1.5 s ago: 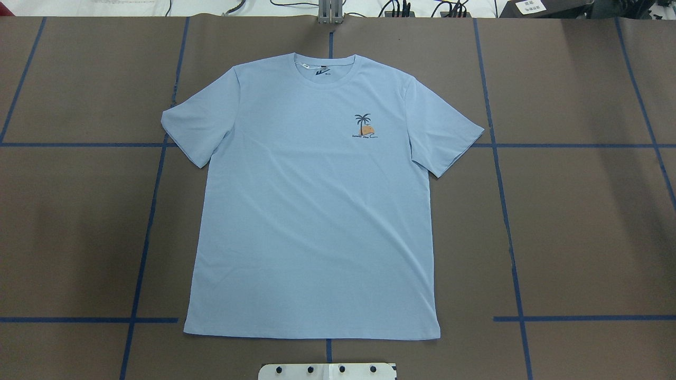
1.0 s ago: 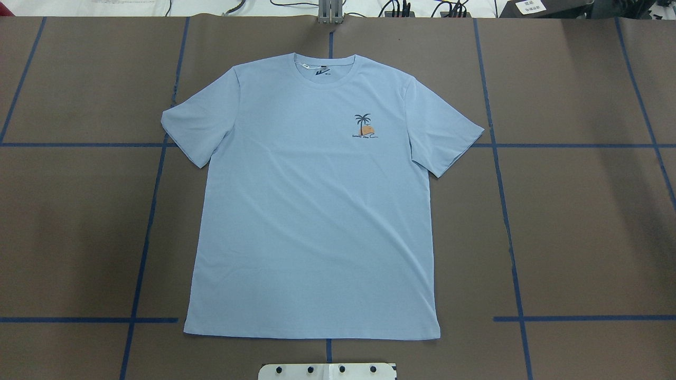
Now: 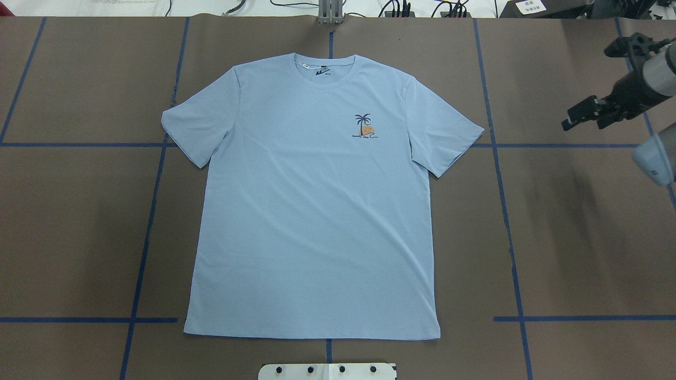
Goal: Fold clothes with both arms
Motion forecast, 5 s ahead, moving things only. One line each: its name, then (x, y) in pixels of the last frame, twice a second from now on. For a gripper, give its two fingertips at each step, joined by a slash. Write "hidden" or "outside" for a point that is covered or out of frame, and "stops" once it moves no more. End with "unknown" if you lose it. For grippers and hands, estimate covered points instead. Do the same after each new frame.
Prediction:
robot's left gripper: outside outside outside outside outside outside outside outside outside (66, 113)/(96, 116) (136, 119)/(165, 119)
robot's right gripper: (569, 128)/(601, 126) (508, 116)/(543, 121) (478, 115)/(513, 121) (472, 118)/(502, 123) (472, 127)/(494, 130) (474, 125)/(474, 125) (427, 115)/(428, 115) (372, 116)/(373, 116) (323, 109)/(347, 115) (315, 125)/(353, 137) (364, 156)/(402, 169)

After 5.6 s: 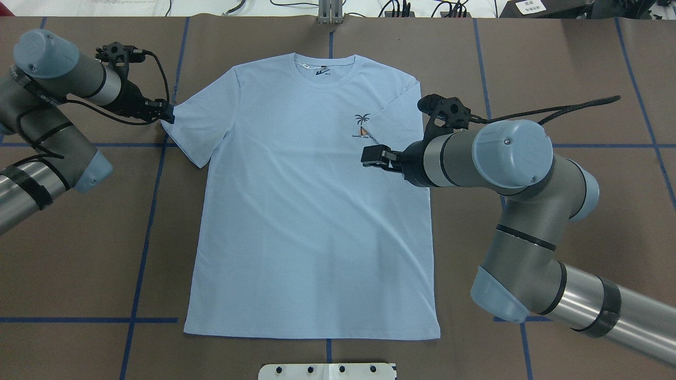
robot's left gripper: (153, 120)/(174, 121) (166, 119)/(171, 120) (207, 107)/(208, 106) (243, 111)/(243, 111) (257, 97)/(258, 97) (275, 124)/(299, 115) (260, 157)/(286, 147) (243, 183)/(270, 173) stops
robot's right gripper: (366, 161)/(404, 174) (366, 163)/(404, 175) (368, 169)/(406, 180) (368, 171)/(406, 183) (374, 174)/(411, 185) (385, 172)/(422, 183) (388, 200)/(426, 218) (389, 284)/(426, 304) (411, 309)/(444, 326) (415, 313)/(446, 329) (420, 325)/(442, 336)

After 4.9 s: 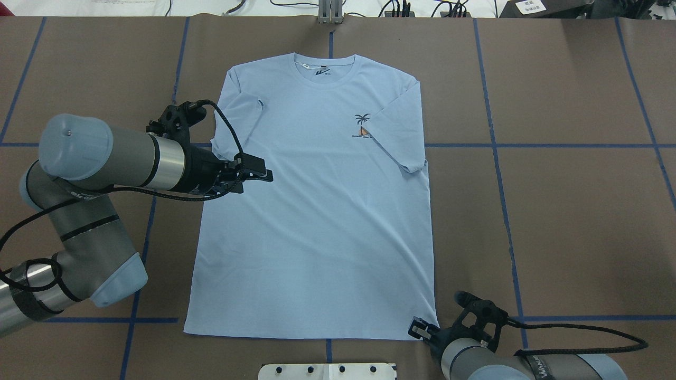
light blue t-shirt: (318, 205) (318, 205) (318, 205) (318, 205) (318, 205) (318, 205) (318, 205) (318, 205) (320, 206) (324, 210) (327, 218)
robot's left gripper: (245, 186)/(272, 176) (245, 186)/(272, 176) (239, 211)/(267, 198) (216, 304)/(243, 293) (191, 339)/(220, 328) (186, 341)/(215, 330) (184, 340)/(210, 331) (195, 334)/(195, 334) (200, 331)/(200, 331) (212, 347)/(212, 347) (221, 361)/(221, 361)
robot's right gripper: (420, 323)/(443, 334) (429, 332)/(434, 335) (429, 327)/(430, 328) (427, 326)/(427, 327) (427, 325)/(428, 326) (428, 325)/(429, 325) (429, 325)/(429, 325) (428, 325)/(429, 325) (432, 322)/(433, 322) (454, 327)/(455, 328) (462, 326)/(463, 327)

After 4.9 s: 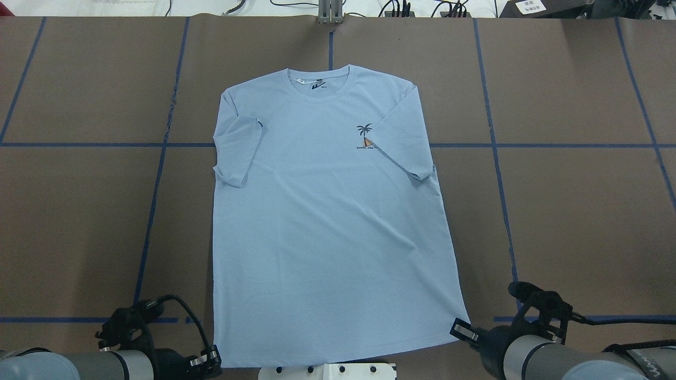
light blue t-shirt: (327, 222) (326, 202) (325, 181) (324, 160) (323, 146) stops
robot's left gripper: (219, 366)/(220, 366) (227, 277)/(227, 277) (226, 182)/(226, 181) (220, 129)/(220, 129) (221, 105)/(221, 105) (223, 98)/(223, 98) (218, 100)/(218, 100) (214, 102)/(218, 99) (225, 98)/(230, 95) (216, 104)/(221, 100) (211, 107)/(216, 103)
robot's right gripper: (462, 331)/(463, 331) (448, 264)/(449, 264) (438, 159)/(438, 159) (427, 112)/(427, 112) (418, 91)/(419, 92) (417, 89)/(418, 89) (416, 90)/(418, 91) (407, 85)/(425, 92) (417, 117)/(441, 128) (423, 160)/(451, 178) (424, 172)/(452, 190)

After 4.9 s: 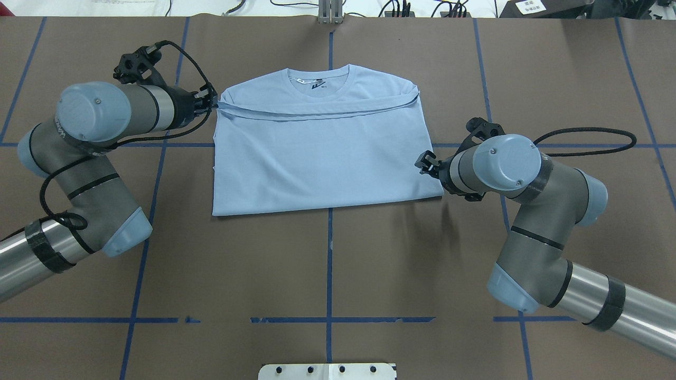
light blue t-shirt: (323, 144) (323, 144) (323, 144) (323, 144) (341, 166) (367, 215) (375, 240) stops
robot's left gripper: (211, 107)/(216, 103) (210, 108)/(216, 104) (210, 108)/(216, 103) (210, 109)/(216, 105) (211, 112)/(218, 107) (219, 120)/(226, 115) (235, 135)/(243, 130) (245, 200)/(258, 190) (241, 236)/(257, 225) stops
robot's right gripper: (424, 170)/(451, 189) (424, 177)/(450, 195) (425, 184)/(449, 199) (435, 190)/(436, 191) (445, 217)/(446, 218) (452, 331)/(453, 331) outside (431, 333)/(473, 354) (425, 285)/(465, 309) stops

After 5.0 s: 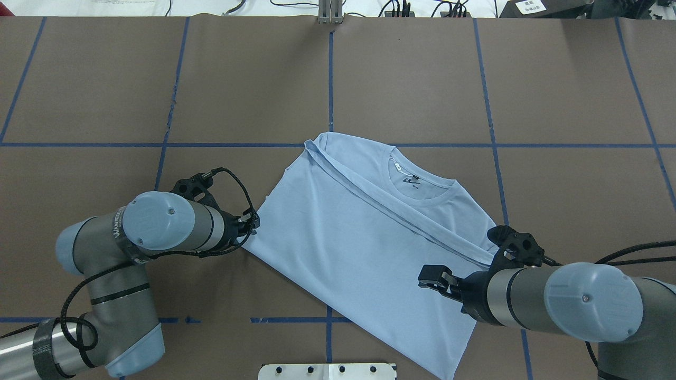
light blue t-shirt: (376, 245) (376, 245) (376, 245) (376, 245) (376, 245) (375, 244) (356, 219) (352, 189) (349, 185) (346, 181) (343, 177)
robot's left gripper: (238, 241)/(255, 230) (233, 243)/(249, 232) (233, 245)/(249, 235) (235, 248)/(250, 239) (245, 242)/(246, 242) (232, 211)/(233, 211) (255, 138)/(255, 138) (286, 86)/(286, 86) (282, 67)/(282, 67) (261, 73)/(271, 68) (247, 96)/(259, 90)
robot's right gripper: (421, 282)/(460, 306) (418, 281)/(457, 305) (417, 281)/(456, 305) (417, 281)/(456, 305) (418, 281)/(456, 305) (416, 272)/(453, 296) (407, 266)/(443, 290) (401, 262)/(437, 286) (403, 254)/(439, 278) (398, 258)/(434, 279) (374, 266)/(414, 271)

